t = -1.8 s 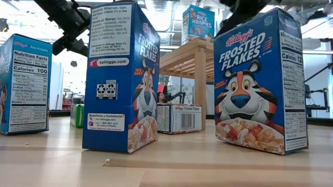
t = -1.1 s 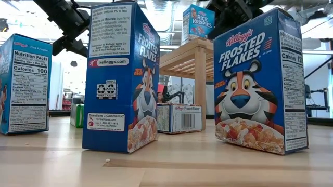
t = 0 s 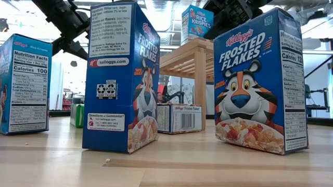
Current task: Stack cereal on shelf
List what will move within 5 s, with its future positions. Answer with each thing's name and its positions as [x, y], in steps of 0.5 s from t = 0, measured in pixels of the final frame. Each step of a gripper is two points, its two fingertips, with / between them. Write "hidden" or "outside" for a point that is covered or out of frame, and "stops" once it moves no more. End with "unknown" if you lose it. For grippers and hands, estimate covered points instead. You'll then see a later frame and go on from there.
light blue Rice Krispies box: [197, 28] [191, 28] [177, 32] [170, 40] [171, 41] stops
robot's right gripper: [204, 42]/[195, 49] [197, 39]/[191, 44] [180, 40]/[174, 45] [175, 49]/[170, 53] [177, 50]/[171, 54] [178, 51]/[171, 56] [179, 53]/[172, 58] [180, 54]/[172, 59] [199, 48]/[194, 53] [232, 19]/[223, 35] outside/[264, 17]

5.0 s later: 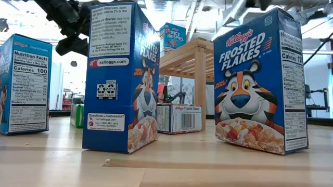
light blue Rice Krispies box: hidden hidden hidden hidden hidden hidden hidden [284, 1] [222, 1] [201, 12] [195, 25]
robot's right gripper: outside/[264, 17] outside outside outside outside outside outside outside outside [211, 11]/[205, 15] [200, 22]/[195, 24]

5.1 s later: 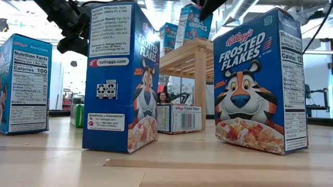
robot's right gripper: [201, 25]/[196, 27] [207, 23]/[201, 26] [205, 23]/[198, 26] [204, 22]/[196, 25] [203, 24]/[196, 27] [203, 23]/[194, 27] [201, 22]/[192, 27] [202, 23]/[191, 28] [200, 25]/[194, 27] [197, 20]/[190, 23] [198, 20]/[190, 22]

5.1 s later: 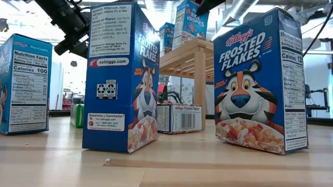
light blue Rice Krispies box: [190, 24] [192, 28] [191, 29] [190, 30] [190, 30] [190, 30] [190, 30] [190, 30] [184, 30] stops
robot's left gripper: [99, 62]/[107, 57] [99, 62]/[107, 57] [99, 62]/[107, 57] [99, 62]/[107, 57] [99, 62]/[107, 57] [99, 62]/[107, 57] [98, 62]/[107, 57] [98, 62]/[107, 57] [98, 62]/[107, 57] [98, 62]/[107, 57] [76, 39]/[79, 19]
robot's right gripper: [198, 19]/[190, 22] [198, 18]/[188, 22] [196, 17]/[185, 21] [195, 17]/[184, 22] outside outside [215, 29]/[214, 31] [202, 39]/[201, 39] [198, 45]/[197, 46] [215, 34]/[214, 36] [265, 18]/[254, 31]

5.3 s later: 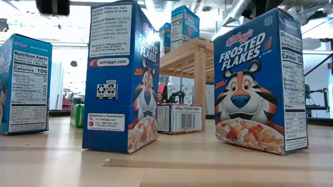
light blue Rice Krispies box: [23, 85] [23, 85] [23, 85] [23, 85] [23, 85] [23, 85] [23, 85] [23, 85] [28, 85] [39, 77] [51, 68]
robot's left gripper: outside outside [54, 20]/outside [69, 17]/outside [46, 5]/outside [29, 59]/[3, 46] [23, 78]/outside [29, 99]/outside [41, 93]/[4, 81] [42, 102]/outside [46, 97]/[31, 89]
robot's right gripper: [268, 19]/[256, 32] [266, 20]/[254, 33] [263, 22]/[254, 34] [256, 19]/[248, 31] [250, 19]/[242, 31] [246, 21]/[241, 33] [244, 23]/[240, 35] [243, 22]/[240, 35] [240, 31]/[237, 45] [246, 27]/[241, 42] [250, 25]/[244, 41]

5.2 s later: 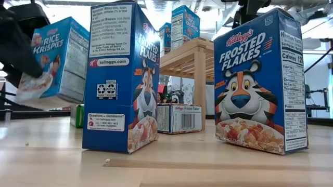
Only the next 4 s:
light blue Rice Krispies box: [56, 64] [77, 45] [99, 26] [117, 11] [126, 6] [134, 2] hidden hidden hidden
robot's left gripper: [53, 88]/[42, 75] [69, 22]/outside [93, 26]/[93, 15] [106, 31]/[109, 23] [119, 6]/outside outside outside outside outside
robot's right gripper: [250, 21]/[244, 38] outside/[245, 15] outside outside outside outside outside outside outside

